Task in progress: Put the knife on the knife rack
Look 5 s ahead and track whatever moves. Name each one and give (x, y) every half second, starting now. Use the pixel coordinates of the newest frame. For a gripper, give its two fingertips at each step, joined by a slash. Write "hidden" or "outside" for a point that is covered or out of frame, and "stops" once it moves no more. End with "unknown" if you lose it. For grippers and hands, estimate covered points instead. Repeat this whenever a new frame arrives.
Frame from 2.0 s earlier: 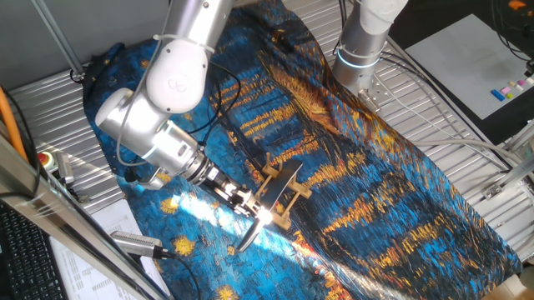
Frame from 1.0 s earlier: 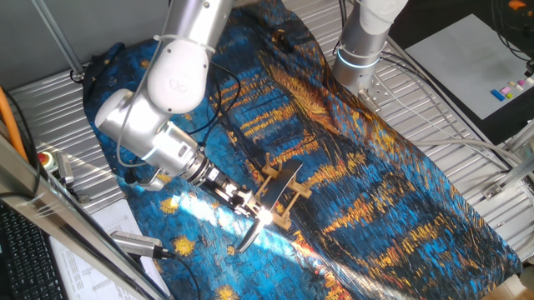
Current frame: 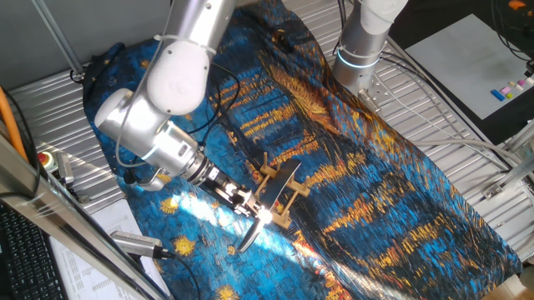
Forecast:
steel cleaver knife: (270, 202) (270, 203) (269, 205) (269, 206) (269, 206) (269, 207) (270, 208) (269, 208) (268, 210) stops

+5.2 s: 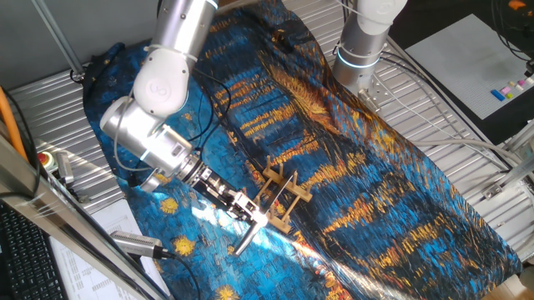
gripper: (264, 223)/(259, 224) (260, 215)/(246, 217) (251, 200)/(232, 201) (249, 183)/(228, 179) (243, 174)/(234, 169) (237, 170)/(237, 170) (227, 155)/(227, 155) (223, 140)/(223, 140) (223, 138)/(223, 138) (218, 129)/(218, 129) (209, 109)/(209, 109)

